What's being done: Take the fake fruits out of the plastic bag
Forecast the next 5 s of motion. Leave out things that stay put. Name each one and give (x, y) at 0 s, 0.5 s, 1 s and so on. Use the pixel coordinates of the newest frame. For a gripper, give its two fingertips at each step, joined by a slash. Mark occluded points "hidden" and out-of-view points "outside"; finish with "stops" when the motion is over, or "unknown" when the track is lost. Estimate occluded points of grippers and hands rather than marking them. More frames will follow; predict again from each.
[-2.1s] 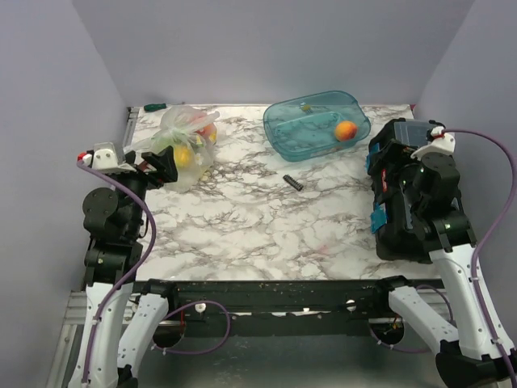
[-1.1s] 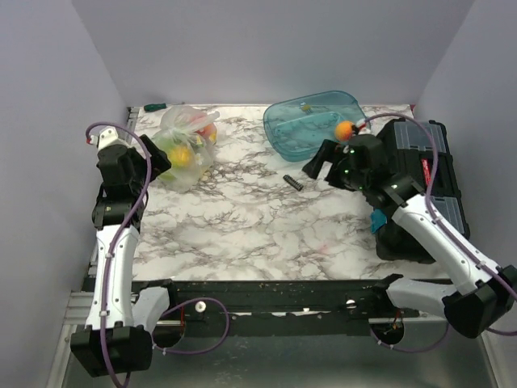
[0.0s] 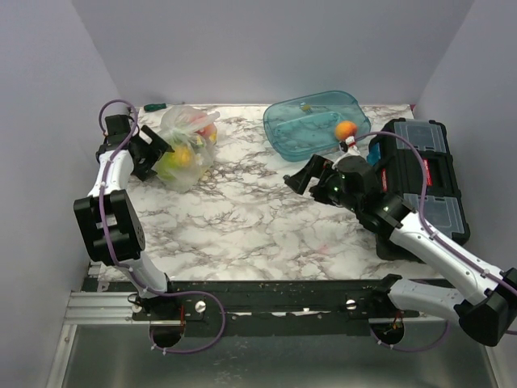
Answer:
translucent plastic bag: (184, 148) (186, 148) (198, 158) (226, 188) (251, 217) (257, 225) (256, 226) (253, 226) (250, 228) (250, 226) (252, 222)
red fake fruit: (205, 129) (205, 128) (207, 134) (226, 159) (255, 186) (265, 193) (264, 192) (264, 192) (265, 192) (262, 192) (253, 189)
yellow fake fruit: (181, 156) (183, 155) (195, 163) (223, 196) (249, 225) (256, 232) (256, 234) (255, 234) (253, 234) (254, 233) (260, 227)
green fake fruit: (165, 149) (168, 150) (181, 165) (213, 208) (235, 242) (239, 246) (238, 246) (238, 247) (237, 248) (237, 248) (240, 242)
robot's left gripper: (156, 169)/(171, 149) (168, 162)/(172, 157) (187, 166)/(187, 166) (232, 212)/(232, 212) (258, 250)/(258, 250) (250, 234)/(263, 237) (239, 214)/(252, 217) (234, 200)/(253, 205) (241, 196)/(259, 203) (253, 202)/(253, 202) (242, 189)/(242, 189)
robot's right gripper: (287, 181)/(310, 189) (288, 187)/(310, 195) (284, 196)/(306, 203) (283, 208)/(307, 212) (280, 212)/(303, 215) (276, 211)/(297, 212) (274, 207)/(295, 209) (268, 215)/(285, 213) (256, 225)/(271, 221) (258, 222)/(268, 219) (269, 213)/(269, 213)

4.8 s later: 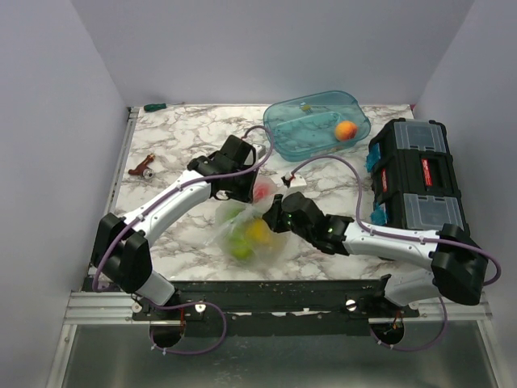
translucent plastic bag: (250, 224) (253, 219) (256, 216) (258, 216) (259, 212) (257, 211) (256, 212) (255, 211) (253, 215) (254, 218) (253, 221)
red fake fruit: (258, 191) (246, 186) (242, 190) (244, 193) (244, 191) (244, 191) (244, 191) (242, 193) (234, 201) stops
yellow fake fruit: (258, 230) (263, 224) (262, 221) (261, 220) (260, 220) (258, 220) (257, 222) (263, 216) (264, 218) stops
green fake fruit: (241, 247) (238, 236) (240, 231) (241, 227) (239, 224) (238, 224) (238, 225) (242, 225) (243, 231) stops
green fake pear: hidden (259, 245) (259, 241) (259, 240) (255, 237) (253, 235) (252, 236) (260, 235) (265, 239) stops
robot's left gripper: (252, 199)/(252, 199) (240, 187)/(240, 187) (245, 189)/(245, 189) (241, 184)/(241, 184) (245, 178)/(245, 178) (246, 179)/(246, 179) (247, 179)/(247, 179) (241, 177)/(241, 177) (222, 185)/(222, 185) (213, 196)/(233, 198) (231, 177)/(259, 189)
robot's right gripper: (265, 215)/(267, 215) (273, 212)/(273, 212) (291, 206)/(291, 206) (308, 217)/(308, 217) (287, 204)/(298, 204) (262, 204)/(283, 200) (252, 205)/(274, 200) (282, 207)/(288, 206) (291, 209)/(291, 209) (287, 216)/(287, 216) (287, 213)/(287, 213)

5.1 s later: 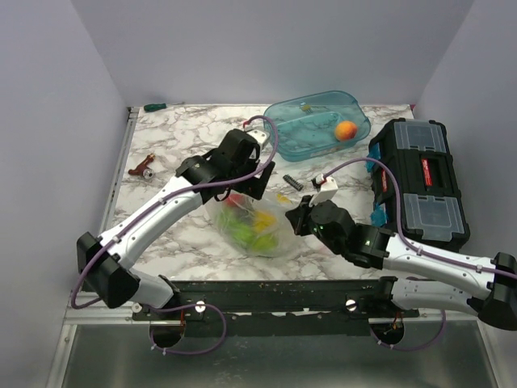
translucent plastic bag: (253, 221) (252, 221) (249, 218) (246, 216) (244, 215) (245, 215) (248, 217) (248, 218) (246, 218) (245, 215) (243, 204)
red fake fruit: (234, 200) (234, 200) (226, 202) (219, 206) (217, 207) (218, 207) (220, 206) (221, 208) hidden (216, 207) (214, 206)
yellow fake fruit: (263, 221) (263, 221) (262, 218) (258, 216) (257, 216) (258, 216) (259, 217) (259, 217) (266, 218) (261, 218) (254, 211)
green fake pear: (264, 243) (264, 243) (266, 243) (266, 243) (267, 242) (267, 243) (266, 245) (265, 245) (265, 245) (264, 242) (266, 232)
robot's left gripper: (234, 174)/(262, 188) (248, 187)/(251, 189) (218, 170)/(218, 170) (215, 169)/(215, 169) (220, 171)/(220, 171) (220, 171)/(220, 171) (215, 171)/(229, 174) (210, 177)/(240, 187) (236, 178)/(263, 200) (246, 177)/(252, 181) (197, 150)/(197, 150)
robot's right gripper: (288, 212)/(288, 212) (288, 214)/(288, 214) (296, 215)/(296, 215) (294, 214)/(305, 213) (262, 189)/(286, 183) (290, 190)/(301, 188) (303, 199)/(303, 199) (297, 202)/(297, 202) (302, 199)/(302, 199) (298, 202)/(298, 202) (294, 159)/(294, 159)

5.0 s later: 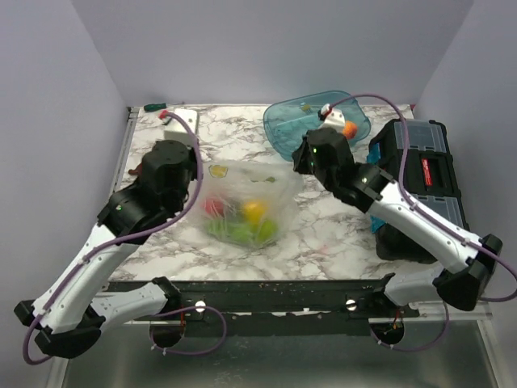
translucent plastic bag: (242, 203) (212, 172) (224, 185) (225, 183) (224, 185) (227, 198) (225, 204) (223, 208) (223, 209) (217, 197) (230, 203)
red fake fruit: (214, 206) (184, 195) (187, 200) (188, 200) (188, 201) (188, 202) (185, 208) hidden (187, 227) (193, 223) (203, 231)
yellow fake fruit: (254, 211) (223, 172) (217, 177) (215, 179) (214, 179) (215, 180) (216, 182) (223, 187) (224, 191) (212, 182) (218, 191)
green fake fruit: (241, 233) (227, 190) (233, 204) (233, 200) (233, 201) (234, 204) (234, 206) (234, 206) (231, 206) (225, 195) (238, 197)
green fake pear: (266, 231) (243, 175) (249, 190) (245, 188) (241, 188) (242, 190) (243, 191) (245, 192) (244, 192) (230, 183) (234, 182)
robot's left gripper: (191, 147)/(191, 147) (163, 158)/(163, 158) (209, 217)/(209, 217) (223, 225)/(223, 225) (227, 231)/(227, 231) (217, 232)/(225, 233) (189, 196)/(217, 203) (207, 202)/(236, 203) (217, 194)/(218, 194) (192, 157)/(192, 157) (212, 188)/(212, 188)
robot's right gripper: (294, 154)/(294, 154) (250, 96)/(250, 96) (254, 135)/(268, 135) (272, 160)/(296, 166) (233, 207)/(252, 210) (250, 220)/(250, 220) (249, 220)/(249, 220) (249, 226)/(249, 226) (254, 232)/(254, 232) (261, 188)/(261, 188) (272, 202)/(284, 202)

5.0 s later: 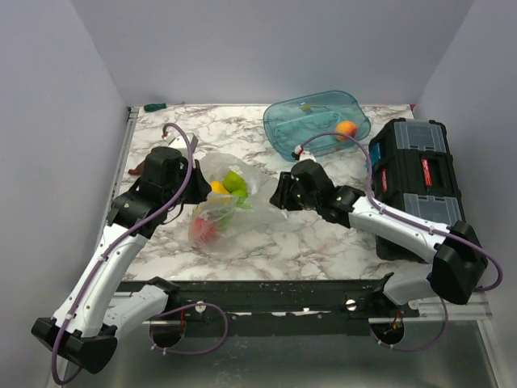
translucent plastic bag: (230, 203) (234, 205) (234, 205) (229, 208) (229, 211) (230, 215) (230, 219) (229, 221) (230, 219) (225, 219) (223, 219)
red fake fruit: (203, 230) (205, 233) (205, 233) (195, 228) (196, 228) (197, 229) (197, 231) (198, 234) (202, 242) (196, 242) (195, 243)
yellow fake fruit: (218, 191) (220, 191) (221, 191) (225, 192) (225, 192) (225, 195) (222, 197) (217, 198) (212, 197) (207, 197) (203, 196)
green fake fruit: (238, 197) (238, 199) (238, 199) (240, 203) (237, 205) (236, 207) (235, 208) (234, 209) (231, 213) (226, 210) (223, 208)
green fake pear: (233, 182) (234, 187) (234, 187) (239, 188) (236, 190) (237, 195) (236, 196) (234, 196) (230, 192) (227, 190) (225, 187)
robot's left gripper: (211, 186)/(211, 186) (217, 190)/(217, 190) (218, 187)/(218, 187) (222, 191)/(222, 191) (219, 187)/(219, 187) (220, 191)/(220, 191) (226, 204)/(226, 204) (228, 215)/(228, 215) (225, 227)/(225, 227) (222, 219)/(222, 219) (218, 218)/(218, 218)
robot's right gripper: (271, 200)/(282, 200) (282, 213)/(303, 206) (263, 236)/(274, 220) (230, 275)/(230, 275) (230, 282)/(249, 265) (250, 268)/(264, 256) (248, 227)/(253, 226) (242, 212)/(248, 211) (238, 209)/(249, 208) (219, 216)/(229, 213) (216, 208)/(223, 206)

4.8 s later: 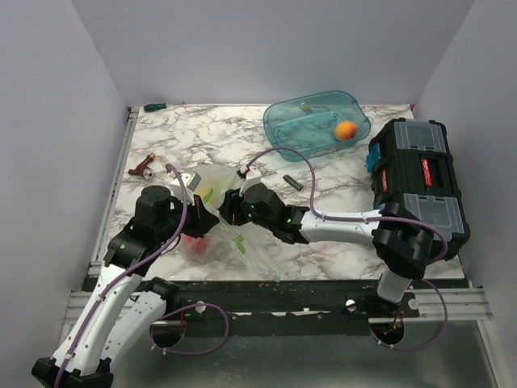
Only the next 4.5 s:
translucent plastic bag: (224, 218) (222, 220) (223, 219) (222, 217) (225, 224) (227, 231) (222, 226) (220, 220) (222, 217) (225, 217)
red fake fruit: (195, 243) (195, 243) (197, 243) (194, 242) (193, 240) (192, 238) (192, 229) (192, 223) (191, 223) hidden
yellow fake fruit: (204, 196) (200, 196) (204, 197) (211, 205) hidden hidden hidden (220, 196) hidden (229, 201)
green fake fruit: (224, 209) (221, 206) (224, 207) (224, 210) (226, 219) (228, 227) (231, 221) (234, 215) stops
green fake pear: (226, 188) (223, 186) (225, 185) (228, 192) (226, 201) (224, 209) (234, 201) (242, 194) (244, 190) (244, 190)
robot's left gripper: (219, 218)/(219, 218) (213, 214)/(213, 214) (207, 228)/(207, 228) (202, 213)/(220, 217) (217, 192)/(244, 205) (227, 191)/(249, 206) (239, 172)/(239, 172) (236, 171)/(237, 172) (199, 189)/(228, 200) (218, 223)/(229, 225)
robot's right gripper: (216, 213)/(227, 209) (212, 218)/(217, 216) (242, 239)/(247, 238) (230, 228)/(245, 224) (229, 260)/(244, 250) (225, 265)/(240, 253) (218, 267)/(223, 263) (218, 265)/(227, 259) (230, 241)/(246, 237) (232, 233)/(242, 231)

